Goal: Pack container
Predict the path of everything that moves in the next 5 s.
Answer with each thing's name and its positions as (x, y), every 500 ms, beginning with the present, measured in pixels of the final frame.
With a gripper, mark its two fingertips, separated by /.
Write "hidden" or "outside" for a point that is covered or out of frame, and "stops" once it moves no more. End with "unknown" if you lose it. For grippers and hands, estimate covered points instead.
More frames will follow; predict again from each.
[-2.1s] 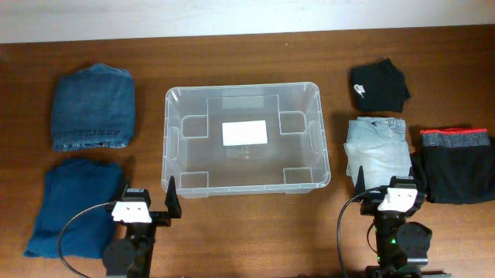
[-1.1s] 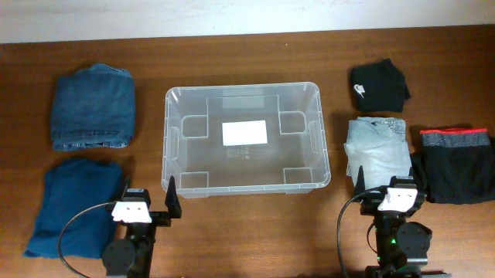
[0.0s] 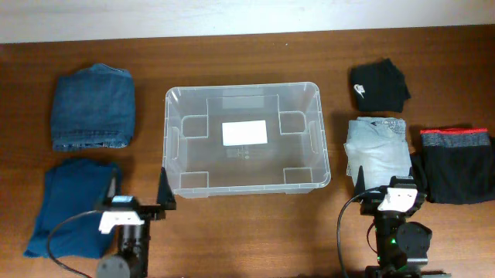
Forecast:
robot's left gripper: (114, 168)/(160, 168) (88, 164)/(144, 162) (73, 98)/(136, 114) (32, 65)/(100, 77) (27, 73)/(89, 73) (50, 82)/(97, 72) (73, 88)/(113, 81) (97, 94)/(135, 92) (101, 103)/(137, 102) (98, 106)/(133, 107) (98, 107)/(132, 107)

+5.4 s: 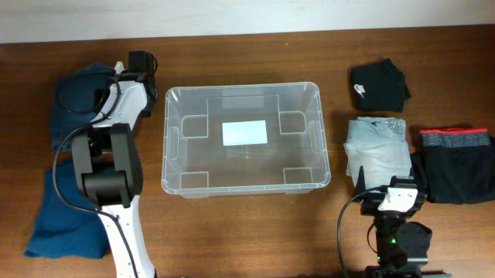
folded dark blue jeans: (90, 107) (88, 107) (85, 108) (84, 105) (87, 98) (96, 68) (81, 50) (43, 44) (73, 59) (171, 62) (229, 83)
robot's left gripper: (95, 108)/(128, 108) (91, 108)/(123, 109) (105, 111)/(119, 111) (110, 111)/(113, 111) (102, 98)/(106, 97) (82, 61)/(88, 59) (75, 59)/(81, 57) (17, 41)/(24, 36) (62, 68)/(70, 65) (148, 68)/(155, 68) (197, 90)/(203, 90)

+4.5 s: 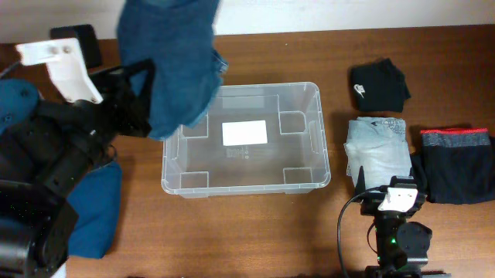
folded dark blue jeans: (171, 62) (229, 83) (223, 89) (242, 89) (268, 87) (246, 105) (223, 124) (207, 138) (208, 140) (210, 141) (217, 141)
robot's left gripper: (148, 68)/(155, 68) (197, 90)/(203, 90) (215, 79)/(220, 77) (262, 73)/(267, 71) (263, 80)/(268, 78) (236, 108)/(242, 105) (201, 119)/(207, 116) (192, 119)/(198, 117) (188, 121)/(194, 120) (193, 120)/(199, 118) (184, 125)/(222, 117)

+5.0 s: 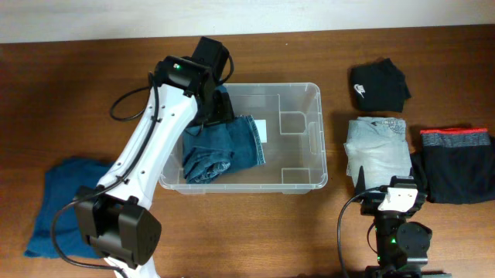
folded dark blue jeans: (217, 141) (223, 143) (234, 143) (238, 144) (237, 144) (237, 144) (231, 141) (225, 139) stops
clear plastic bin: (244, 137) (244, 137) (244, 137) (244, 137) (244, 137) (244, 137) (239, 136) (233, 134) stops
robot's left gripper: (184, 125)/(222, 117) (207, 109)/(245, 99) (228, 114)/(253, 110) (269, 125)/(269, 125) (274, 138)/(274, 138) (255, 143)/(255, 143) (242, 142)/(242, 142) (233, 140)/(233, 140) (231, 140)/(231, 140) (237, 103)/(237, 103) (256, 107)/(256, 107)
robot's right gripper: (365, 168)/(408, 171) (365, 168)/(408, 171) (365, 168)/(408, 171) (365, 168)/(408, 171) (365, 168)/(408, 171) (365, 168)/(408, 171) (365, 168)/(408, 171) (365, 168)/(408, 171) (365, 168)/(408, 171) (365, 168)/(408, 171) (354, 169)/(395, 169)

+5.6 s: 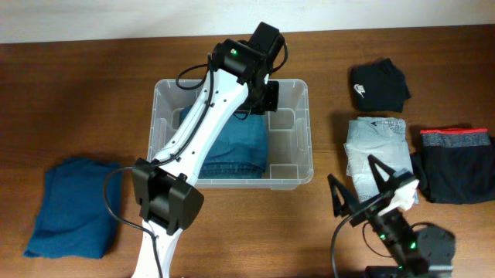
robot's left gripper: (263, 108)/(263, 108) (261, 110)/(261, 110) (258, 109)/(258, 109) (259, 109)/(259, 109) (258, 109)/(258, 109) (257, 109)/(257, 109) (257, 109)/(257, 109) (268, 115)/(268, 115) (273, 131)/(273, 131) (264, 135)/(264, 135) (267, 132)/(267, 132)
robot's right gripper: (333, 173)/(367, 159) (331, 131)/(364, 139) (293, 140)/(328, 140) (296, 144)/(330, 144) (302, 143)/(320, 144) (307, 136)/(319, 136) (312, 136)/(312, 136) stops

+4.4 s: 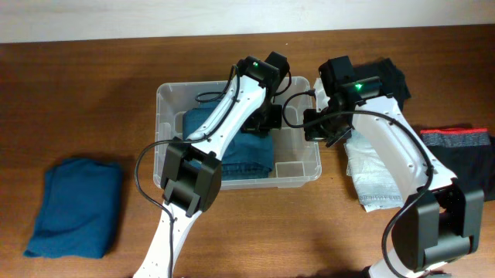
folded dark blue jeans: (228, 139) (228, 139) (229, 139) (223, 140) (215, 140) stops
robot's left gripper: (266, 134)/(266, 134) (263, 134)/(263, 134) (271, 132)/(271, 132) (261, 139)/(261, 139) (253, 141)/(253, 141) (249, 142)/(249, 142) (247, 142)/(247, 142) (231, 110)/(249, 111) (165, 100)/(209, 98) (104, 110)/(147, 96) (98, 121)/(141, 107)
robot's right gripper: (312, 136)/(312, 136) (312, 136)/(312, 136) (312, 136)/(313, 136) (312, 135)/(312, 136) (311, 135)/(312, 135) (310, 135)/(311, 135) (310, 135)/(311, 135) (308, 132)/(328, 134) (337, 100)/(377, 107) (401, 100)/(439, 120) (405, 101)/(442, 121)

